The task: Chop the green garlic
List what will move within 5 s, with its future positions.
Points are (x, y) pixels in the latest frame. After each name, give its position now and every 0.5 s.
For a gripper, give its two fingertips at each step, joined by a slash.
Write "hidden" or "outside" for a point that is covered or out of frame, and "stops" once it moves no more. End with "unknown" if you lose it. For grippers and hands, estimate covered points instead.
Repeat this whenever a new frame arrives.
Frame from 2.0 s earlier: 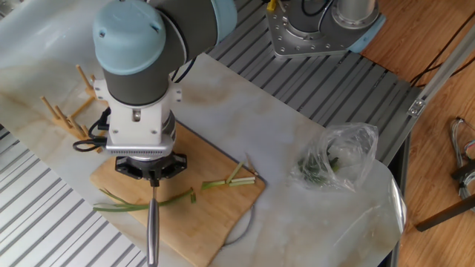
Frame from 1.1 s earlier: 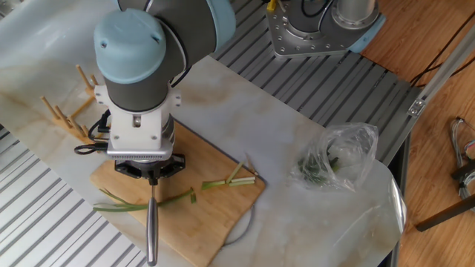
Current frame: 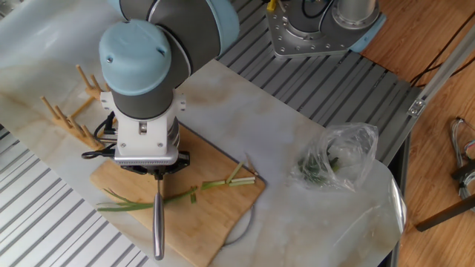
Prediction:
steel knife: (159, 190) (162, 188) (165, 185) (165, 182) (163, 179) (165, 171) (165, 169) (163, 174) (157, 178) (154, 176) (154, 174)
long green garlic stalk: (147, 202) (150, 201) (153, 199) (153, 197) (151, 195) (153, 191) stops
gripper: (160, 176)/(160, 176) (163, 173)/(163, 173) (167, 171)/(166, 171) (168, 169)/(167, 169) (164, 165)/(163, 165) (166, 158)/(166, 158) (167, 155)/(166, 155) (165, 161)/(164, 161) (159, 166)/(158, 166) (157, 162)/(157, 162) (157, 160)/(157, 160)

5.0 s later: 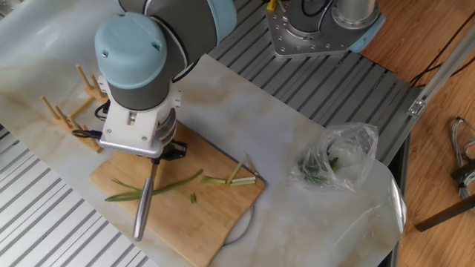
steel knife: (154, 174) (148, 179) (147, 182) (147, 180) (147, 178) (147, 176) (150, 171) (151, 167) (153, 165) (161, 167) (178, 176)
long green garlic stalk: (153, 191) (153, 191) (153, 191) (154, 188) (154, 186) (155, 184) (159, 178) stops
gripper: (158, 160)/(157, 159) (153, 164)/(152, 164) (149, 167)/(149, 167) (147, 168)/(146, 168) (146, 167)/(145, 167) (147, 162)/(146, 162) (149, 157)/(148, 157) (153, 152)/(152, 152) (153, 148)/(152, 148) (161, 151)/(160, 151) (179, 161)/(178, 161)

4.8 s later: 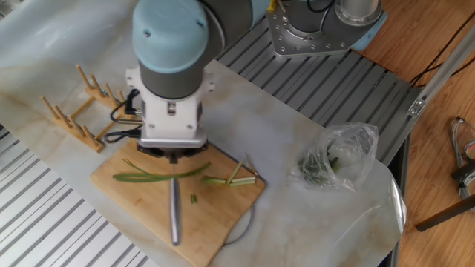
steel knife: (174, 174) (186, 179) (187, 179) (182, 175) (181, 174) (182, 174) (181, 175) stops
gripper: (174, 158)/(173, 158) (186, 165)/(185, 165) (187, 165)/(186, 165) (183, 163)/(182, 163) (182, 163)/(182, 163) (183, 162)/(182, 162) (182, 163)/(181, 163) stops

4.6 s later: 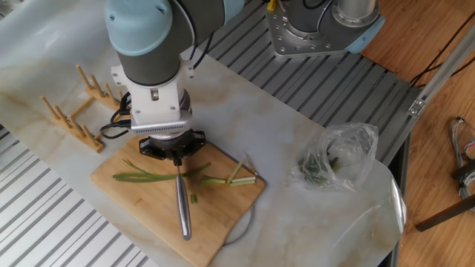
long green garlic stalk: (161, 175) (161, 176) (160, 177) (160, 177) (160, 177) (160, 178) (160, 179) (159, 182) (162, 184) (164, 188) (165, 189)

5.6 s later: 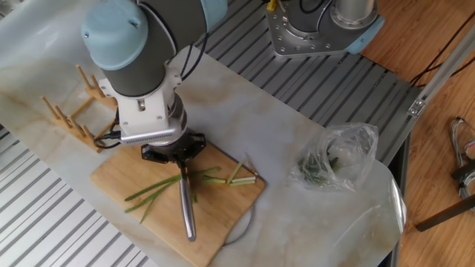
steel knife: (183, 177) (183, 177) (178, 174) (177, 169) (176, 165) (175, 168) (170, 172) (168, 168) (167, 165) (166, 168) (168, 171)
gripper: (184, 164)/(183, 164) (184, 165)/(183, 165) (179, 162)/(178, 163) (177, 158)/(176, 158) (178, 150)/(178, 150) (177, 154)/(177, 154) (176, 157)/(175, 157) (175, 150)/(174, 150) (175, 150)/(175, 150) (174, 154)/(174, 154) (176, 156)/(175, 156)

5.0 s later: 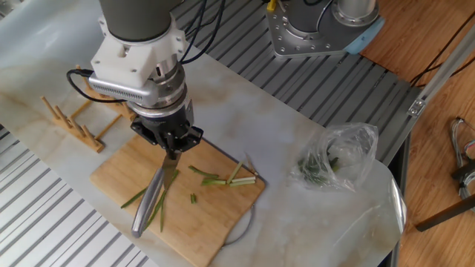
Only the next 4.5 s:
steel knife: (168, 171) (171, 176) (161, 197) (149, 224) (140, 239) (129, 245) (131, 240) (131, 238) (126, 241) (122, 243)
gripper: (175, 155)/(175, 155) (180, 157)/(179, 156) (170, 183)/(170, 183) (162, 209)/(162, 209) (150, 228)/(150, 228) (139, 235)/(139, 235) (142, 232)/(141, 231) (141, 228)/(141, 228) (136, 230)/(136, 230) (131, 232)/(131, 232)

